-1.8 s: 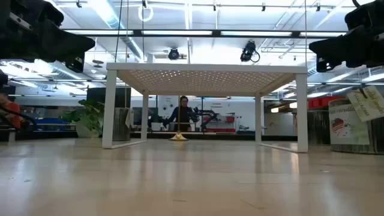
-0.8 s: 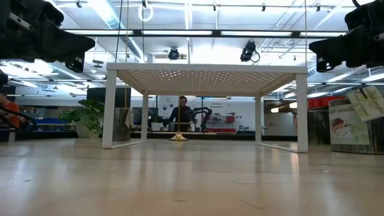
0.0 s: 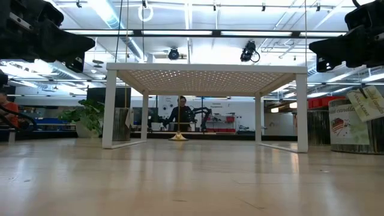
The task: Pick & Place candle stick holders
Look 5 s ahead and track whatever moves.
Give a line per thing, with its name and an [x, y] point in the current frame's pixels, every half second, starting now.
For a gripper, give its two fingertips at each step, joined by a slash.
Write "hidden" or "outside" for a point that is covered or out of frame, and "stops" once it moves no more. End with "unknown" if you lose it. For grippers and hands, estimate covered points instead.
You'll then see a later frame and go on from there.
robot's left gripper: [94, 44]/[92, 43] [94, 44]/[92, 43] [94, 44]/[92, 43] [94, 44]/[92, 43] [94, 44]/[92, 43] [94, 44]/[92, 43] [94, 44]/[92, 43] [94, 44]/[92, 43] [95, 37]/[93, 35] [96, 29]/[95, 29] [95, 17]/[95, 16]

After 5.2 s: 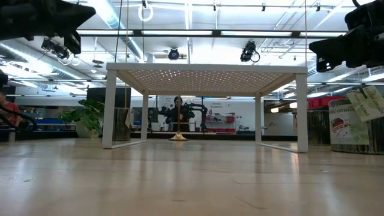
robot's left gripper: [94, 10]/[94, 10] outside outside outside outside outside outside outside outside outside [118, 13]/[118, 13]

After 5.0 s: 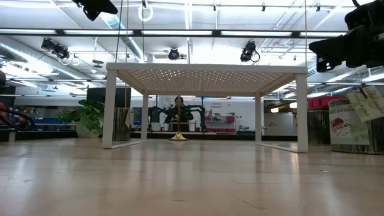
robot's left gripper: [118, 13]/[118, 13] [120, 31]/[120, 31] [119, 50]/[119, 50] [119, 56]/[119, 56] [120, 70]/[121, 70] [118, 83]/[122, 81] [115, 87]/[122, 83] [112, 88]/[121, 84] [110, 89]/[118, 84] [107, 89]/[114, 84] [115, 89]/[119, 86]

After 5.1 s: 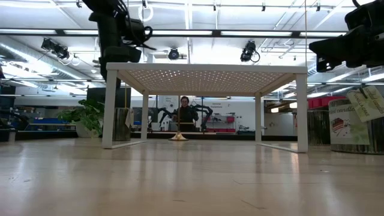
robot's left gripper: [115, 92]/[118, 89] [118, 94]/[112, 94] [122, 94]/[115, 93] [125, 99]/[119, 98] [128, 103]/[122, 102] [130, 98]/[124, 96] [122, 101]/[115, 101] [121, 108]/[114, 107] [122, 113]/[116, 112] [122, 117]/[115, 116] [121, 116]/[115, 116]

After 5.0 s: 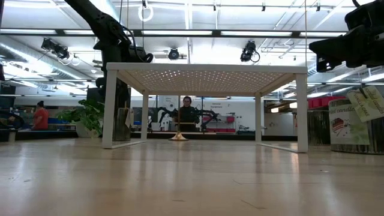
silver candle tin with tag: [117, 124] [115, 122] [112, 117] [109, 103] [118, 84] [129, 69] [144, 55] [160, 48] [168, 48] [181, 44] [193, 39]
robot's left gripper: [121, 116]/[115, 116] [121, 117]/[114, 116] [117, 109]/[110, 109] [112, 97]/[107, 94] [119, 79]/[116, 75] [132, 64]/[128, 60] [144, 53]/[140, 46] [164, 48]/[159, 40] [170, 48]/[163, 39] [177, 43]/[170, 32] [192, 37]/[186, 25]

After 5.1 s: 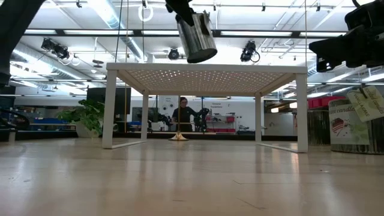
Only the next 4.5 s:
silver candle tin with tag: [197, 38] [204, 40] [216, 44] [214, 48] [209, 51] [207, 53] stops
robot's left gripper: [197, 38]/[192, 26] [205, 40]/[199, 27] [214, 46]/[207, 36] [215, 52]/[207, 42] [211, 54]/[202, 44] [209, 56]/[200, 47] [207, 57]/[197, 48] [208, 56]/[198, 47] [207, 53]/[197, 43] [208, 41]/[201, 29]

